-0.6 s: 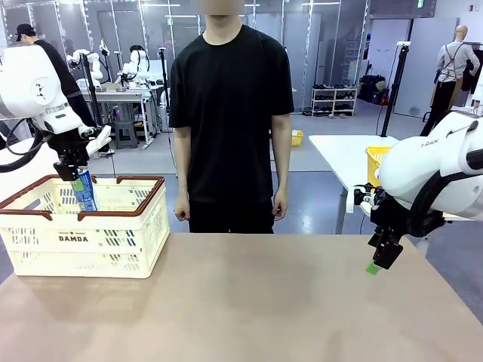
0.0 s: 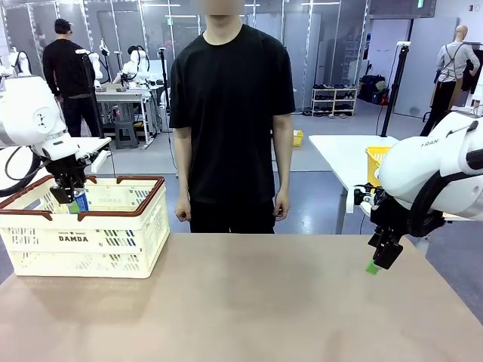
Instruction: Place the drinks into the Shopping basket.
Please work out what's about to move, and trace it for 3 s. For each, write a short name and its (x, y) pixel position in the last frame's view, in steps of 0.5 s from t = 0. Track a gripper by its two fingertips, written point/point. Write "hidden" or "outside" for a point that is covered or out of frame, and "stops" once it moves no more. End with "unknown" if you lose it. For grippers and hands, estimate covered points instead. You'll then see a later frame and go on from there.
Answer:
blue drink can: (80, 213) (78, 226) (77, 235) (77, 237) stops
robot's left gripper: (75, 210)/(83, 200) (72, 226)/(81, 215) (70, 235)/(80, 224) (65, 237)/(81, 221) (60, 230)/(78, 213) (49, 207)/(68, 189) (45, 200)/(64, 181)

